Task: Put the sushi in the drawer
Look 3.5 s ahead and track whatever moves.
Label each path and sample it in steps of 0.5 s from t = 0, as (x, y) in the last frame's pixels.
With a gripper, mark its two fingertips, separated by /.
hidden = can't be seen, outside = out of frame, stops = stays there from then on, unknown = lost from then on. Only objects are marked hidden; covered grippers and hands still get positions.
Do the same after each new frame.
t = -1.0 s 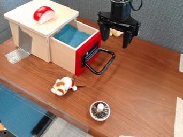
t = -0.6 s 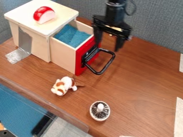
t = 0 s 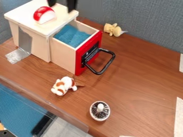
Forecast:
red and white sushi: (44, 15) (44, 15) (44, 15) (48, 15) (60, 18) (79, 25) (79, 32) (78, 40)
black robot gripper: (51, 6)/(70, 13) (42, 7)/(60, 13) (33, 7)/(50, 13) (40, 15)/(55, 20) (54, 18)/(66, 24) (73, 26)/(85, 31) (74, 34)/(86, 39) (72, 38)/(84, 43)

